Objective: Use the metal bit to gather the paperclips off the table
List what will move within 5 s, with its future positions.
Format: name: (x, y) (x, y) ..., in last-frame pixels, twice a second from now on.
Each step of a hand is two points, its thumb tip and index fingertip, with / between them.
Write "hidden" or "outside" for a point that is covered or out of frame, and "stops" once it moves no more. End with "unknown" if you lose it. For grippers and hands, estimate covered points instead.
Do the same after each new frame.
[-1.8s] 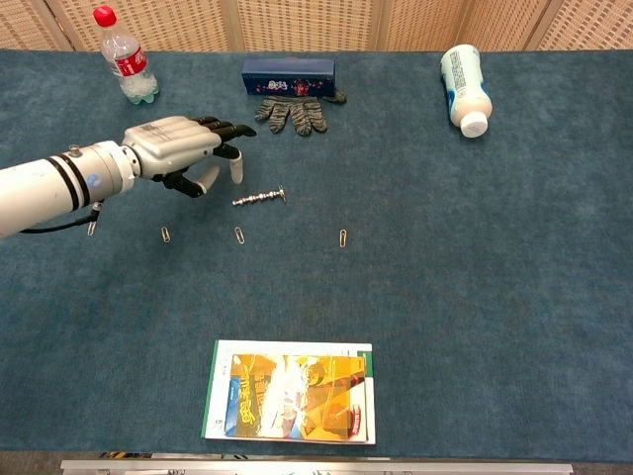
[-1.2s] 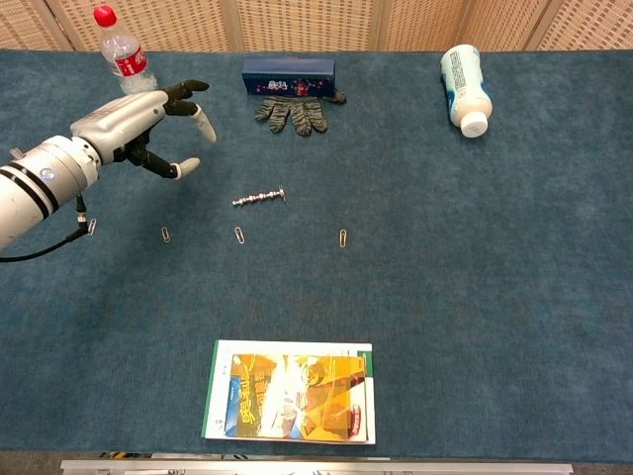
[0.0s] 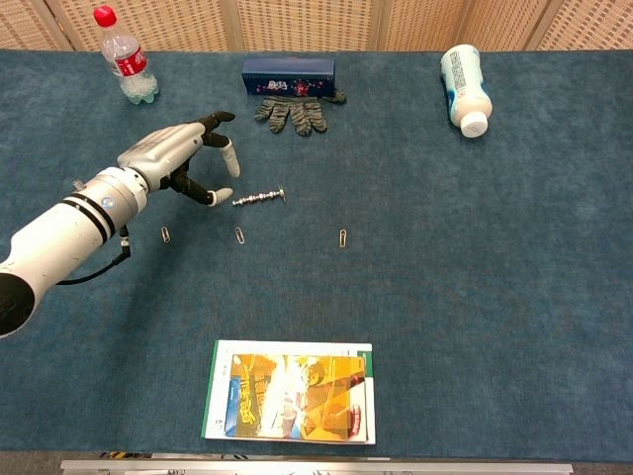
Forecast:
white five-fingered robot hand: (230, 191)/(236, 175) (234, 198)/(240, 182) (237, 199)/(241, 184) (239, 198)/(241, 187) (243, 204)/(245, 189) (247, 204)/(247, 189) (249, 203)/(250, 187) (245, 197)/(245, 179) (246, 196)/(246, 179) (247, 198)/(248, 181) (249, 199)/(249, 184)

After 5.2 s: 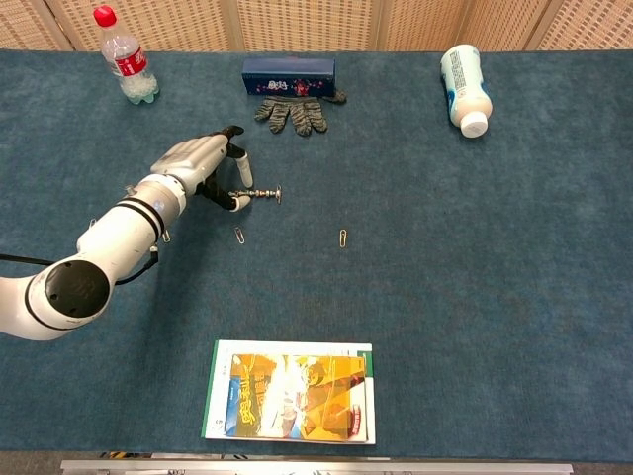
beaded metal bit: (255, 194) (255, 194) (255, 194) (255, 194) (255, 194) (253, 194) (251, 194) (248, 191) (241, 186) (221, 190) (209, 204)
paperclip: (280, 195) (280, 195) (280, 195) (280, 195) (279, 195) (277, 194) (276, 194) (273, 192) (267, 186) (248, 190) (237, 205)
white five-fingered robot hand: (249, 199)/(249, 185) (250, 198)/(250, 187) (252, 199)/(252, 187) (253, 199)/(251, 188) (252, 200)/(249, 190) (250, 199)/(247, 191) (248, 199)/(245, 189) (244, 197)/(240, 188) (236, 193)/(232, 185) (217, 196)/(212, 188) (205, 210)/(201, 201)

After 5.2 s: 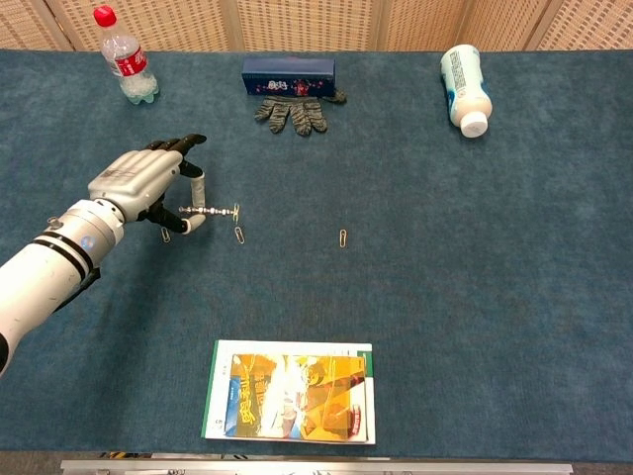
beaded metal bit: (208, 211) (210, 222) (200, 223) (169, 216) (146, 224) (132, 226) (102, 218) (86, 218) (71, 223) (53, 215) (49, 214)
paperclip: (239, 236) (239, 235) (231, 232) (202, 223) (179, 228) (165, 229) (137, 219) (121, 219) (107, 223) (89, 213) (75, 219)
paperclip: (165, 235) (165, 235) (165, 235) (165, 235) (165, 235) (157, 234) (129, 225) (114, 225) (99, 228) (82, 218) (69, 223)
paperclip: hidden hidden hidden hidden hidden (92, 227) (92, 227) (92, 227) (84, 229) (69, 220) (56, 221)
paperclip: (236, 213) (238, 225) (228, 227) (198, 218) (175, 223) (161, 225) (132, 215) (117, 215) (102, 219) (84, 209) (73, 215)
white five-fingered robot hand: (204, 217)/(200, 208) (206, 227)/(202, 219) (196, 229)/(192, 220) (166, 222)/(161, 213) (143, 230)/(137, 221) (130, 232)/(124, 223) (101, 225)/(93, 216) (84, 225)/(78, 216) (70, 230)/(63, 220) (52, 221)/(45, 212) (40, 213)/(33, 175)

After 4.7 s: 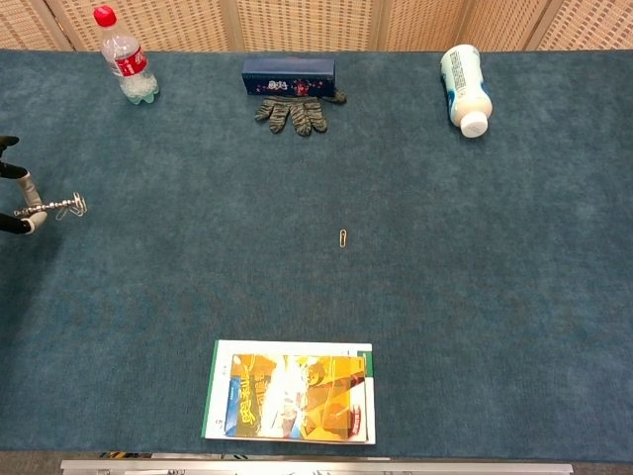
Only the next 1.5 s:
paperclip: (83, 206) (69, 229) stops
paperclip: (76, 211) (64, 231) stops
paperclip: (62, 213) (52, 227) stops
paperclip: (78, 202) (70, 224) stops
white five-fingered robot hand: (46, 214)/(38, 205) (37, 213)/(30, 154) outside outside

